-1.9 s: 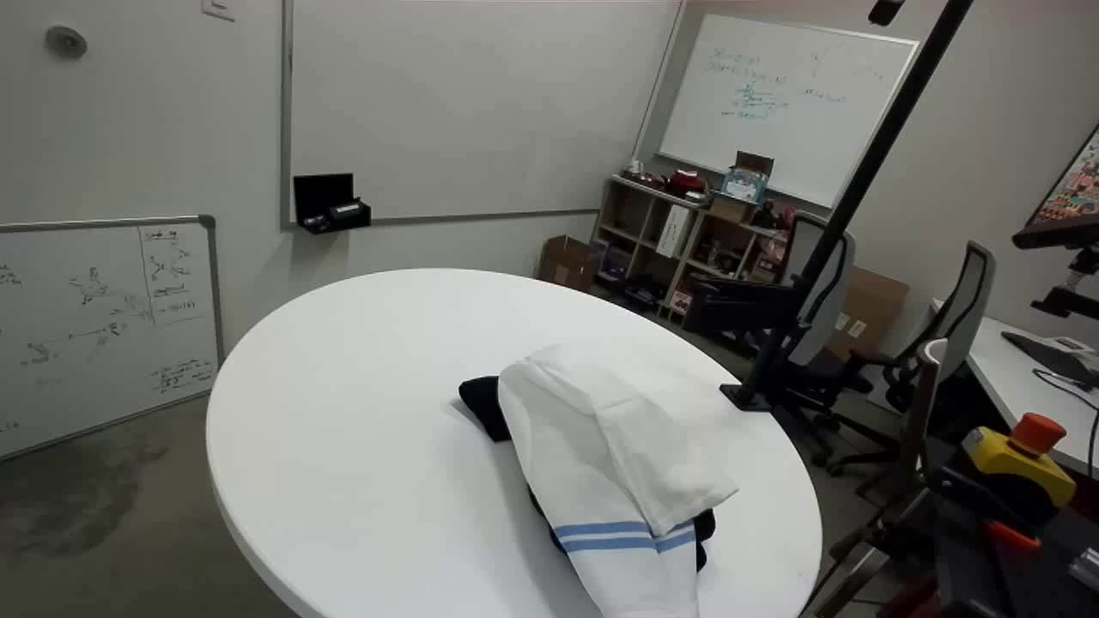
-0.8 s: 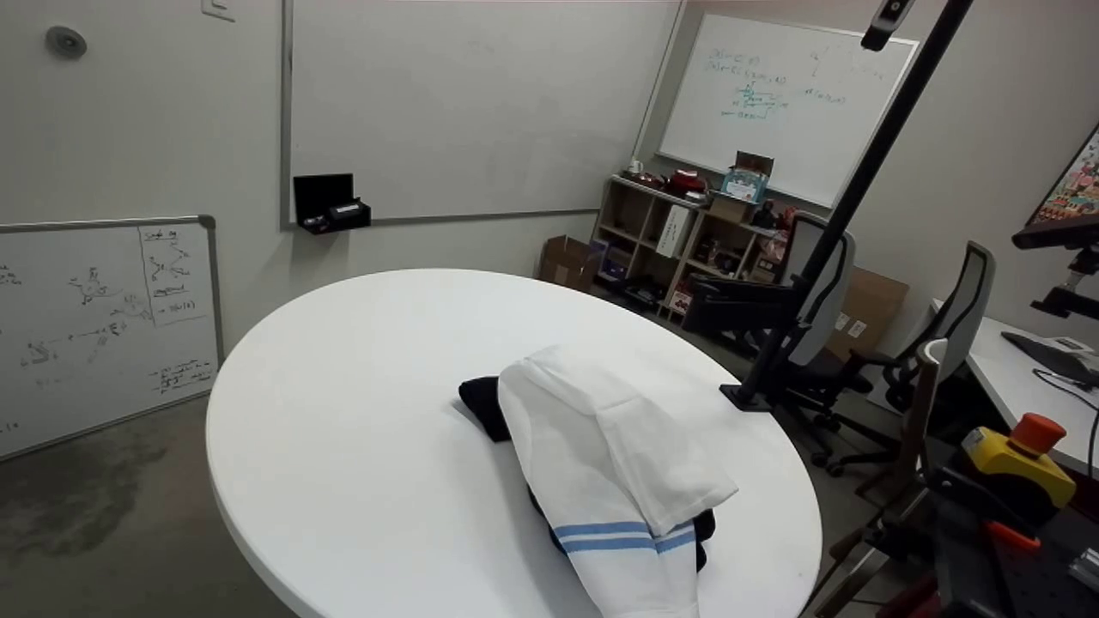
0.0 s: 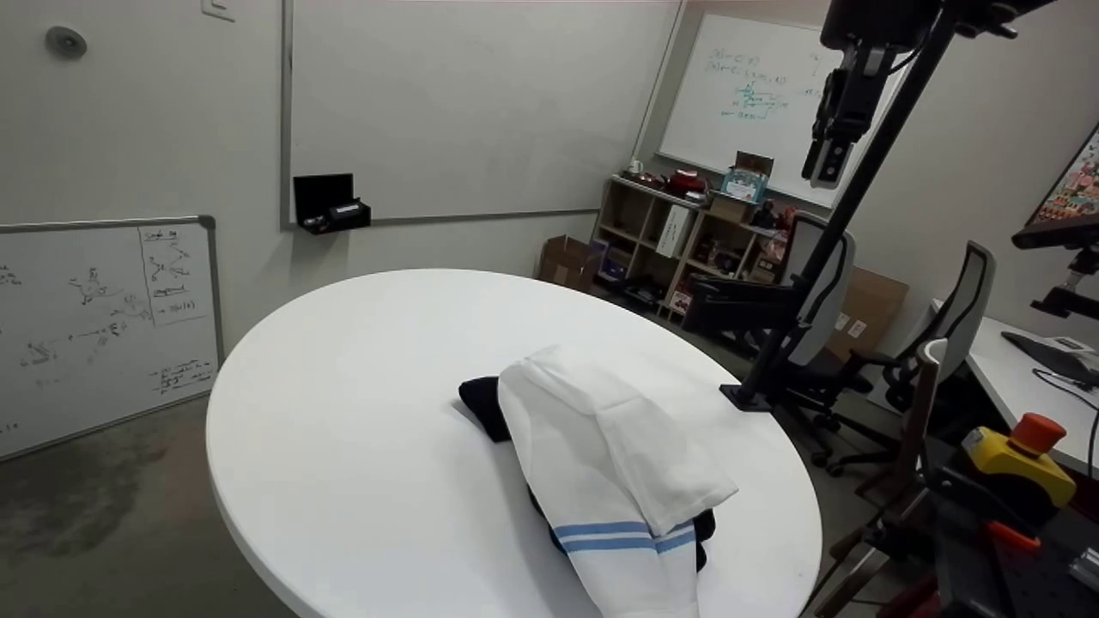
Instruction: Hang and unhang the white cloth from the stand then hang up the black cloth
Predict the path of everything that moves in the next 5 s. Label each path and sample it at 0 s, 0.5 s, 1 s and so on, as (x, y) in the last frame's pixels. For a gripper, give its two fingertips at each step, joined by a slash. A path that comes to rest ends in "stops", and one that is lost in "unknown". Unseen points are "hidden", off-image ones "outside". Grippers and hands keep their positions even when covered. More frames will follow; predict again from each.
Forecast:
white cloth with blue stripes: (613, 475) (613, 475) (613, 475) (613, 475) (613, 475) (613, 475) (613, 475) (614, 477) (615, 473) (616, 445) (640, 397)
gripper: (810, 179)/(820, 189) (752, 230)/(760, 256) (689, 278)/(686, 316) (648, 316)/(632, 355) (608, 316)/(570, 346) (596, 325)/(555, 354) (587, 335)/(545, 366) (587, 366)/(568, 381) (579, 371)/(578, 372) (593, 317)/(592, 318) (659, 253)/(658, 254)

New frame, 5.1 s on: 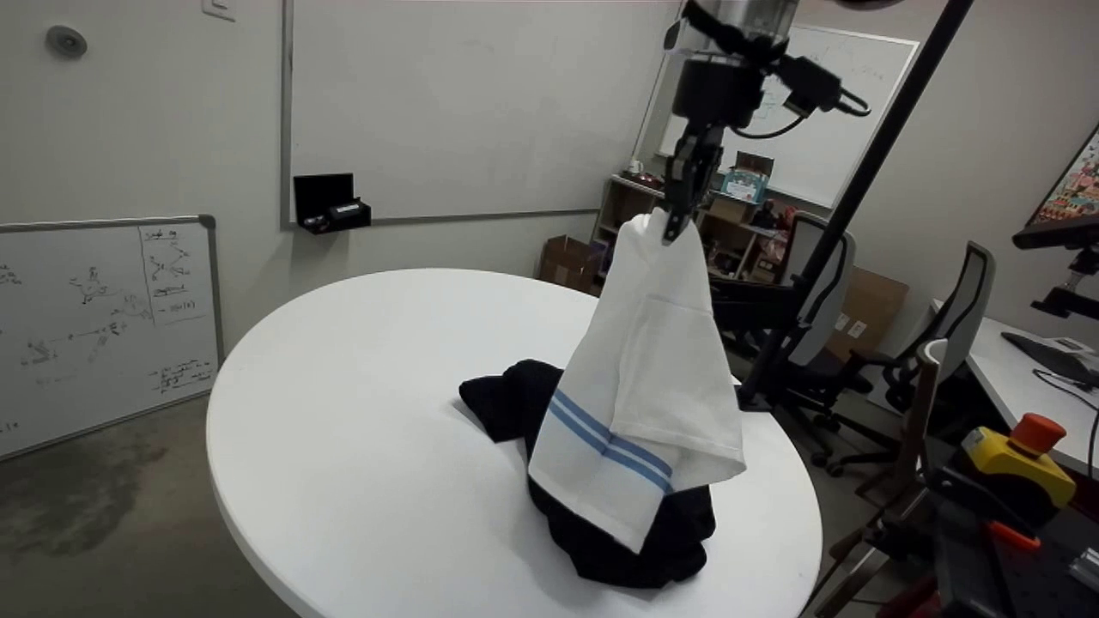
white cloth with blue stripes: (644, 390) (739, 287) (816, 251) (888, 255) (895, 272) (844, 266) (804, 269) (773, 277) (754, 288) (741, 322) (733, 350)
gripper: (671, 244)/(670, 245) (768, 162)/(768, 162) (859, 107)/(859, 106) (935, 123)/(935, 123) (934, 154)/(934, 154) (879, 162)/(879, 162) (821, 170)/(820, 170) (777, 186)/(776, 186) (755, 200)/(754, 200) (755, 207)/(735, 211) (752, 194)/(709, 203)

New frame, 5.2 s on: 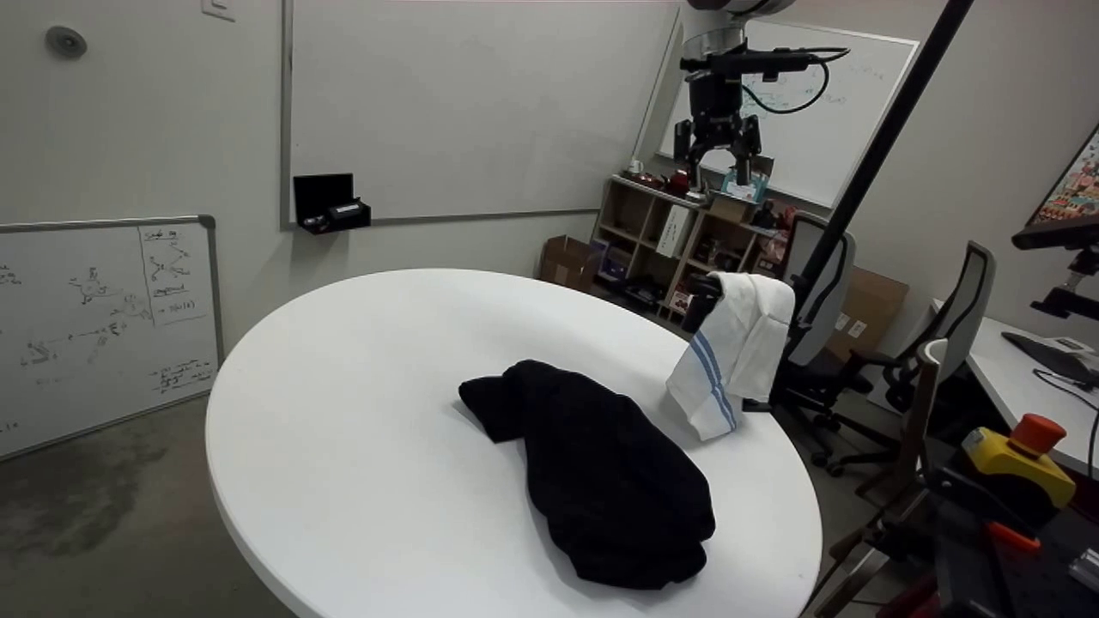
gripper: (745, 185)/(701, 192) (742, 160)/(699, 161) (765, 168)/(724, 169) (743, 181)/(701, 181) (756, 228)/(710, 228) (777, 252)/(725, 248) (770, 264)/(716, 257) (770, 279)/(716, 272) (767, 286)/(732, 283) (750, 283)/(743, 282) (749, 280)/(742, 279)

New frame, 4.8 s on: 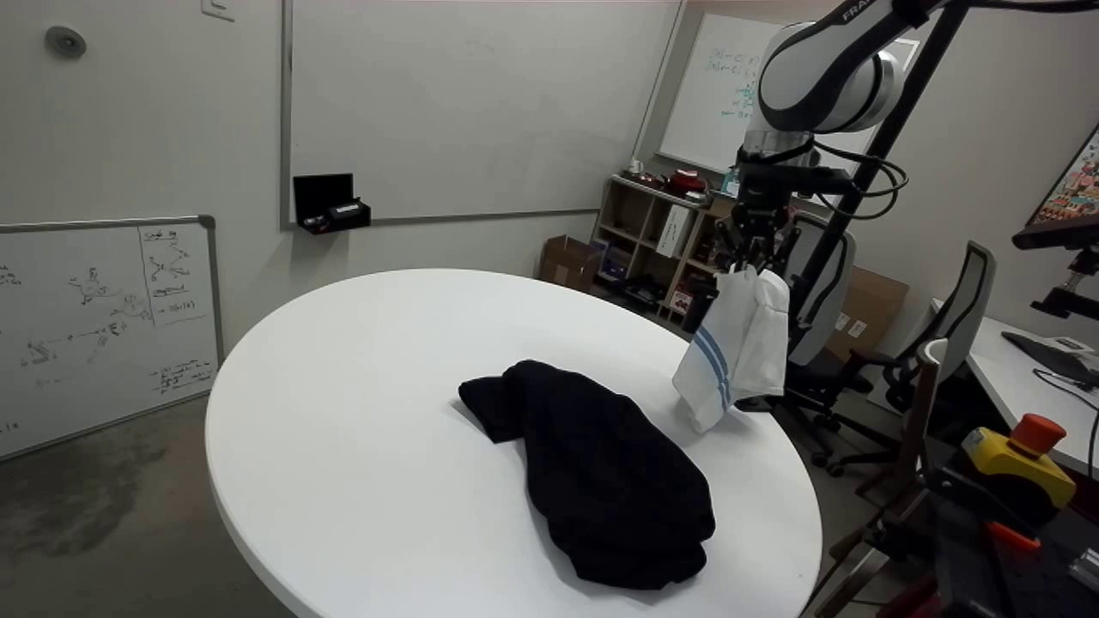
white cloth with blue stripes: (733, 345) (735, 329) (716, 280) (718, 241) (695, 283) (658, 327) (615, 366) (580, 397) (567, 406) (554, 428) (486, 513)
gripper: (750, 282)/(742, 281) (747, 264)/(740, 263) (737, 195)/(730, 193) (752, 141)/(745, 137) (730, 166)/(725, 163) (677, 225)/(672, 223) (634, 233)/(629, 233) (607, 216)/(601, 215) (589, 273)/(583, 275) (584, 298)/(569, 303) (607, 286)/(567, 298)

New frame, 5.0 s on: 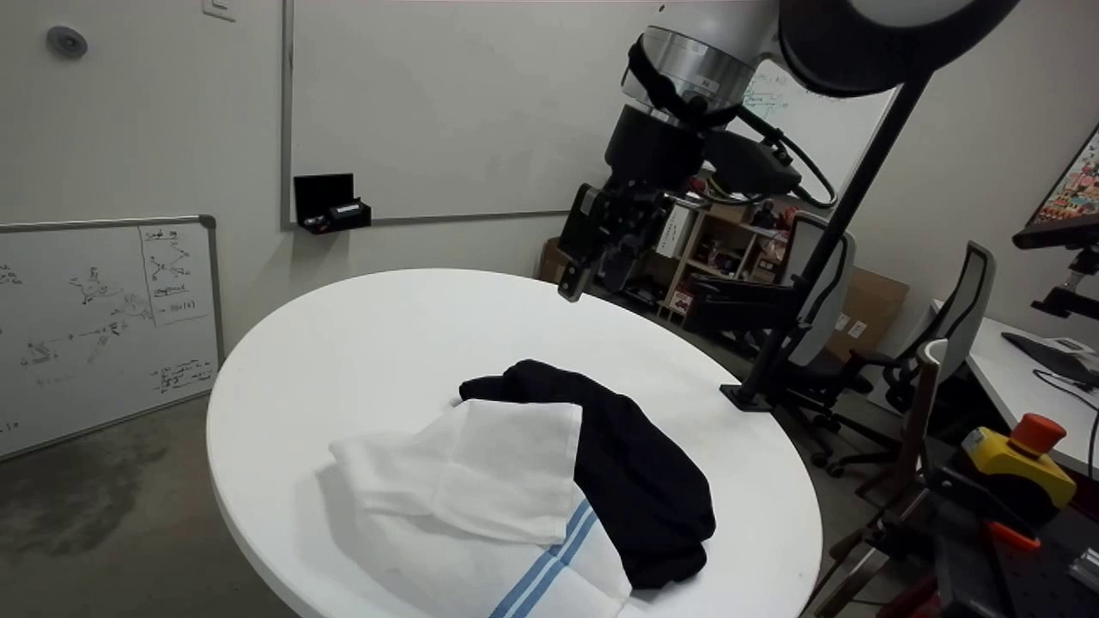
gripper: (607, 286)/(567, 298) (669, 259)/(624, 265) (726, 267)/(685, 272) (741, 288)/(704, 298) (744, 292)/(707, 302) (733, 326)/(699, 342) (708, 356)/(677, 380) (684, 371)/(653, 398) (659, 389)/(626, 418) (640, 417)/(621, 433) (627, 430)/(625, 431)

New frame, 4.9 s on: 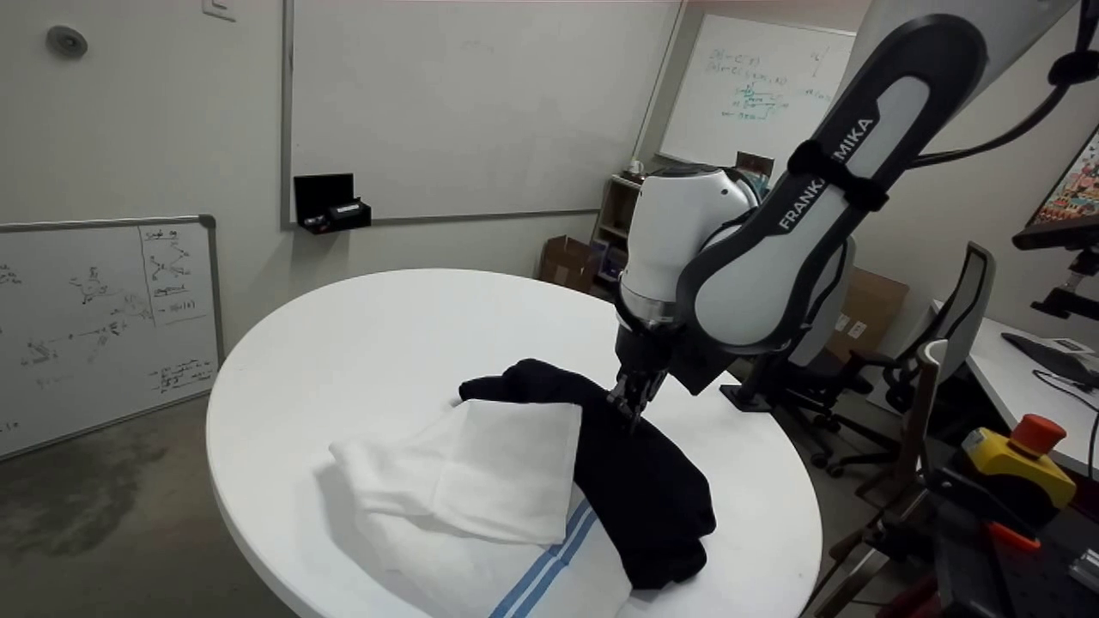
black cloth: (603, 469) (618, 451) (633, 433) (659, 406) (720, 384) (781, 345) (811, 289) (827, 273) (788, 290) (770, 304) (758, 309)
gripper: (627, 429)/(626, 431) (628, 412)/(627, 412) (655, 354)/(654, 354) (691, 297)/(690, 298) (761, 257)/(760, 257) (839, 200)/(839, 200) (890, 134)/(889, 133) (901, 111)/(900, 111) (845, 144)/(845, 144) (806, 165)/(805, 165) (788, 170)/(786, 170)

